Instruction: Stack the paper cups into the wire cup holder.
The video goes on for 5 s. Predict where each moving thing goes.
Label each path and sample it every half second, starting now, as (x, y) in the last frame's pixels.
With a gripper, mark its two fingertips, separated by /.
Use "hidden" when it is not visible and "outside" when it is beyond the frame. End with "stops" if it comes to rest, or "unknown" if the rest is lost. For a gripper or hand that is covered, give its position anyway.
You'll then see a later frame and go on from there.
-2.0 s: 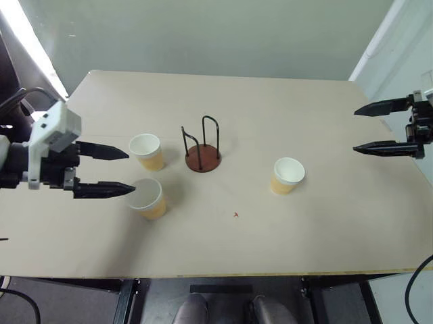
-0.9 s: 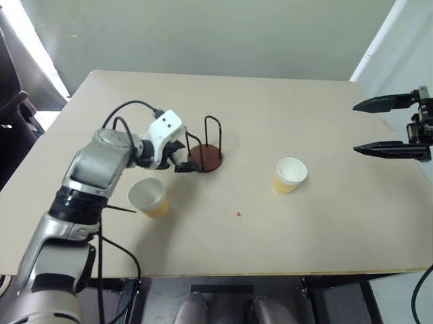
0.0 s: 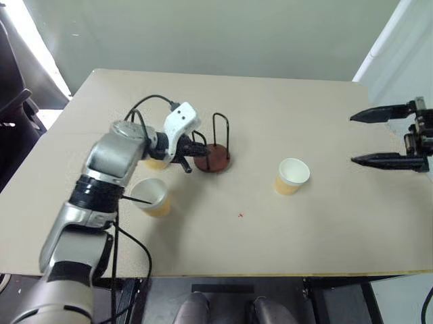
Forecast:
wire cup holder with wooden base: (212, 147) (252, 195) (250, 211) (246, 212) stops
yellow and white paper cup: (290, 176) (290, 176) (290, 176) (290, 176) (290, 176) (290, 176) (292, 174) (299, 167) (264, 155) (254, 179) (240, 205)
yellow and white paper cup: (154, 151) (154, 151) (154, 151) (154, 151) (154, 151) (153, 151) (149, 153) (149, 153) (141, 154) stops
left gripper: (208, 149)/(210, 153) (245, 198)/(246, 201) (246, 215)/(246, 219) (241, 210)/(243, 238) (220, 188)/(229, 219) (173, 161)/(183, 196) (171, 171)/(180, 208) (181, 164)/(189, 202) (181, 169)/(181, 213) (182, 183)/(181, 227) (177, 182)/(177, 226)
right gripper: (350, 119)/(350, 159) (336, 133)/(342, 175) (328, 151)/(339, 193) (323, 154)/(334, 195) (303, 167)/(309, 200) (293, 167)/(297, 195) (290, 175)/(291, 192) (304, 168)/(296, 180) (282, 151)/(271, 172) (268, 177)/(259, 195) (249, 187)/(262, 211)

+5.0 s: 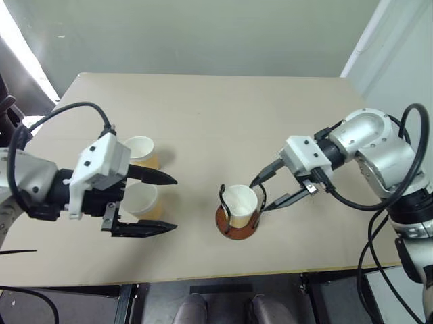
yellow and white paper cup: (240, 205) (240, 205) (240, 205) (240, 205) (240, 205) (240, 205) (242, 206) (247, 208) stops
yellow and white paper cup: (142, 202) (142, 202) (142, 202) (153, 192) (170, 165) (219, 162) (241, 170) (243, 176) (245, 180) (247, 187) (248, 202)
left gripper: (177, 182)/(177, 226) (136, 177)/(140, 214) (137, 188)/(137, 223) (151, 189)/(152, 208) (169, 172)/(173, 176) (213, 169)/(216, 175) (232, 176)/(235, 184) (235, 181)/(237, 190) (237, 185)/(237, 194) (242, 185)/(237, 197) (265, 163)/(240, 194)
right gripper: (249, 187)/(262, 211) (293, 113)/(303, 148) (272, 135)/(282, 176) (274, 147)/(286, 191) (278, 163)/(293, 211) (287, 176)/(301, 223) (296, 177)/(308, 224) (308, 168)/(317, 213) (333, 157)/(340, 203) (335, 159)/(349, 210) (333, 156)/(345, 206)

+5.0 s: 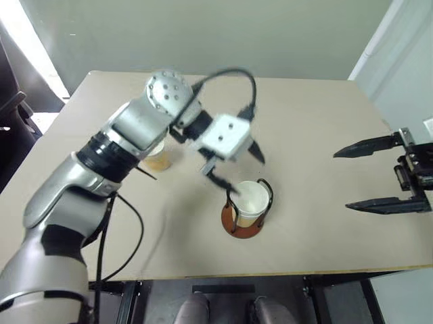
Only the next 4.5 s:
yellow and white paper cup: (150, 154) (150, 154) (150, 154) (150, 154) (149, 151) (223, 102) (256, 168) (247, 180) (248, 191) (248, 197)
left gripper: (265, 163)/(240, 194) (151, 129)/(154, 159) (139, 140)/(146, 165) (153, 146)/(156, 163) (152, 152)/(155, 157) (217, 105)/(221, 112) (248, 170)/(249, 179) (241, 183)/(239, 192) (255, 173)/(241, 193) (269, 153)/(245, 188)
right gripper: (333, 156)/(345, 206) (324, 148)/(335, 194) (319, 151)/(332, 194) (321, 153)/(332, 197) (322, 153)/(332, 196) (330, 149)/(340, 194) (342, 152)/(352, 200) (349, 164)/(356, 211) (348, 160)/(353, 207) (346, 157)/(350, 202)

